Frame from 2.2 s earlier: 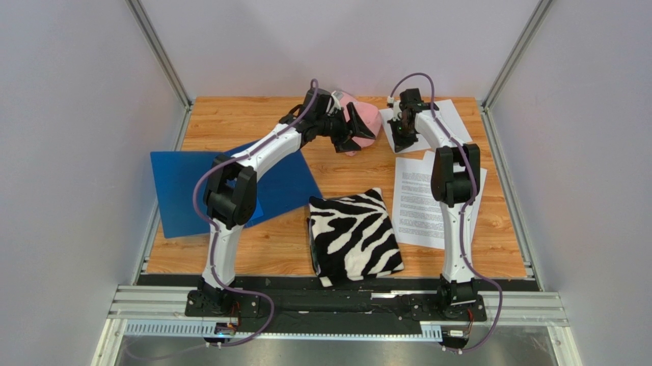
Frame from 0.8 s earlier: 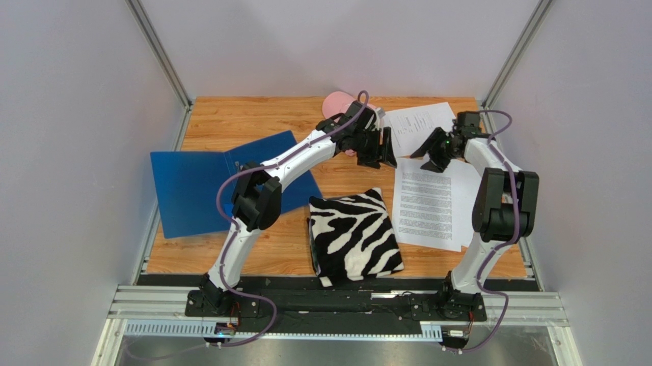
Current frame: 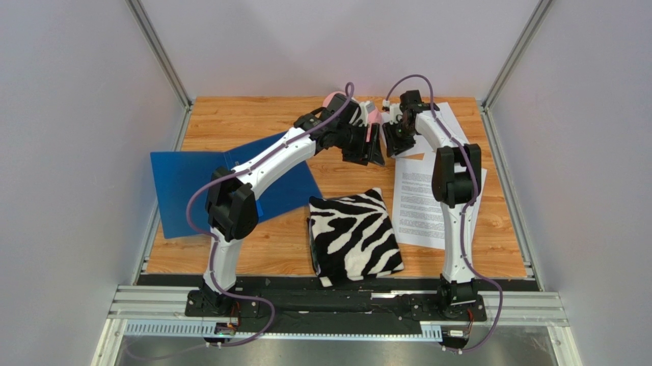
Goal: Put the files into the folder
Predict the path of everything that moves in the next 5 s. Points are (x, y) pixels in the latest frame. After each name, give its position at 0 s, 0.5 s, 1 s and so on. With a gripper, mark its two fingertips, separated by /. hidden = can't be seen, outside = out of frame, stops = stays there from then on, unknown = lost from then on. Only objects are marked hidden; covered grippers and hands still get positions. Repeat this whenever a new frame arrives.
robot's left gripper: (369, 164)/(385, 164) (369, 165)/(385, 166) (368, 163)/(384, 163) (363, 161)/(380, 158) (363, 163)/(374, 151) (365, 157)/(376, 145) (366, 157)/(377, 145) (366, 156)/(378, 144) (372, 147)/(379, 135) (380, 151)/(386, 137) (372, 151)/(382, 140)
robot's right gripper: (389, 156)/(397, 154) (392, 156)/(395, 155) (389, 158)/(391, 157) (392, 157)/(392, 157) (399, 156)/(400, 156) (388, 159)/(394, 158) (390, 156)/(392, 156) (393, 156)/(393, 156) (400, 147)/(400, 147) (400, 145)/(400, 145) (401, 140)/(409, 139)

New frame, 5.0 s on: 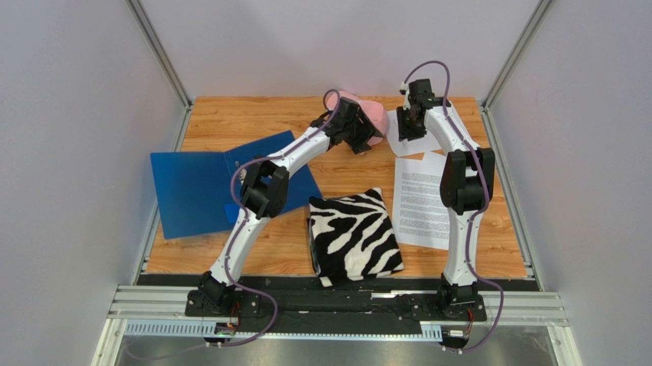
white sheet with dense text on one side: (427, 203) (427, 203) (427, 203) (427, 203) (429, 203) (433, 204) (450, 197) (481, 176) (414, 150) (363, 137) (409, 175)
robot's left gripper: (372, 148)/(384, 137) (398, 167)/(413, 167) (416, 196)/(426, 200) (413, 199)/(422, 203) (416, 200)/(425, 203) (416, 200)/(425, 203) (421, 192)/(431, 196) (419, 163)/(432, 165) (341, 135)/(353, 131) (307, 149)/(317, 141) (349, 168)/(360, 159)
robot's right gripper: (402, 140)/(410, 139) (440, 177)/(451, 184) (455, 214)/(465, 226) (465, 218)/(479, 233) (470, 215)/(472, 217) (474, 214)/(475, 214) (500, 183)/(500, 183) (512, 150)/(512, 150) (419, 122)/(419, 122) (376, 125)/(376, 125) (451, 182)/(451, 182)

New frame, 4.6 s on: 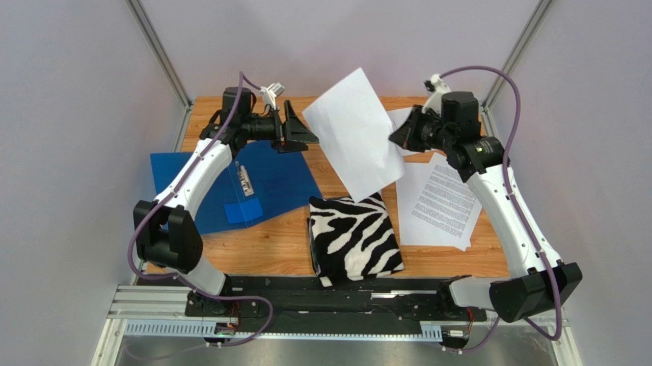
white sheet with dense text on one side: (354, 134) (430, 192) (431, 190) (431, 184) (429, 184) (432, 182) (434, 180) (435, 178) (435, 178) (435, 178) (441, 177)
robot's left gripper: (309, 148)/(319, 141) (365, 169)/(377, 161) (389, 173)/(404, 170) (395, 194)/(409, 196) (416, 197)/(424, 218) (422, 188)/(430, 210) (425, 198)/(428, 205) (424, 202)/(424, 202) (425, 204)/(425, 204) stops
robot's right gripper: (390, 139)/(390, 139) (460, 192)/(460, 192) (462, 198)/(462, 198) (460, 186)/(460, 186) (458, 186)/(458, 186) (458, 184)/(459, 185) (458, 183)/(459, 186) (458, 180)/(464, 192) (455, 183)/(458, 192) (454, 183)/(457, 196) (454, 188)/(454, 189)

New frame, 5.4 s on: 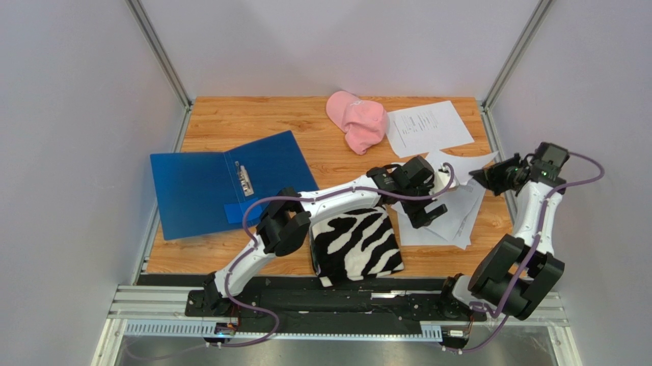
white sheet with dense text on one side: (451, 175) (449, 122) (364, 141) (292, 161) (294, 175) (299, 173) (296, 175) (294, 175) (289, 162) (283, 160) (279, 169)
robot's left gripper: (417, 199)/(428, 223) (339, 123)/(359, 137) (227, 161)/(255, 158) (242, 167)/(267, 162) (283, 179)/(291, 176) (293, 173)/(296, 172) (294, 179)/(294, 179) (294, 178)/(294, 178) (265, 157)/(269, 155) (260, 164)/(264, 162) (258, 166)/(263, 164)
robot's right gripper: (471, 173)/(471, 173) (434, 93)/(434, 93) (293, 116)/(293, 116) (299, 153)/(299, 153) (323, 175)/(324, 175) (329, 177)/(330, 177) (322, 175)/(326, 178) (314, 170)/(315, 170) (305, 149)/(305, 149) (301, 149)/(301, 149) (297, 157)/(297, 157)

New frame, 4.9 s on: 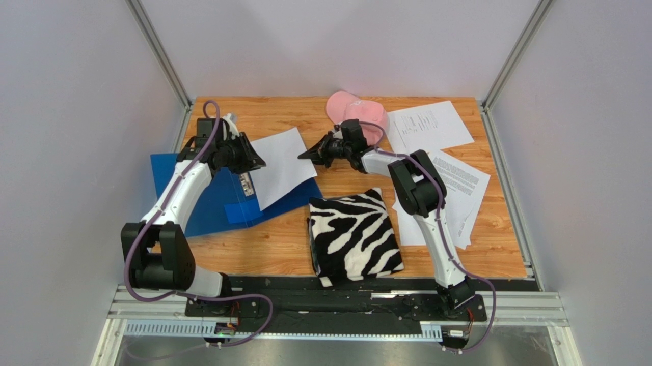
robot's left gripper: (259, 166)/(264, 164) (258, 166)/(263, 164) (258, 167)/(263, 165) (259, 167)/(264, 165) (260, 168)/(264, 165) (260, 168)/(265, 165) (264, 166)/(269, 164) (336, 174)/(342, 174) (425, 193)/(426, 194) (417, 199)/(417, 199) (415, 202)/(415, 202)
robot's right gripper: (298, 157)/(298, 157) (294, 158)/(294, 158) (293, 162)/(293, 162) (293, 166)/(294, 166) (295, 166)/(300, 169) (291, 156)/(303, 158) (320, 154)/(335, 154) (454, 175)/(465, 186) (460, 214)/(468, 230) (460, 212)/(468, 226) (463, 205)/(473, 216)

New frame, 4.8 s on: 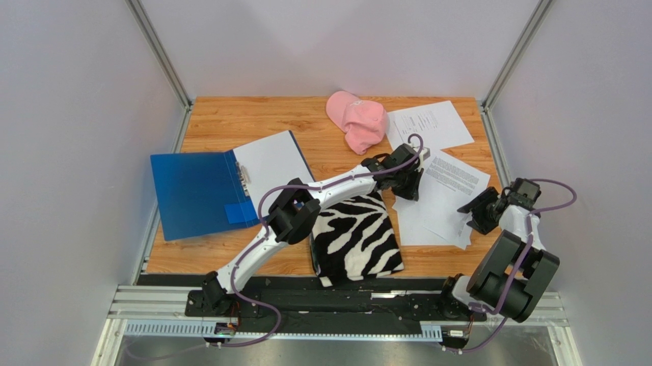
white sheet with a printed paragraph: (448, 199) (448, 199) (448, 199) (448, 197) (446, 193) (442, 188) stops
robot's right gripper: (459, 210)/(468, 221) (465, 199)/(475, 210) (464, 200)/(473, 211) (462, 201)/(471, 210) (458, 197)/(465, 205) (451, 188)/(458, 199) (450, 183)/(457, 194) (450, 181)/(458, 194) (454, 173)/(460, 186) (452, 177)/(458, 189) (451, 185)/(453, 190)

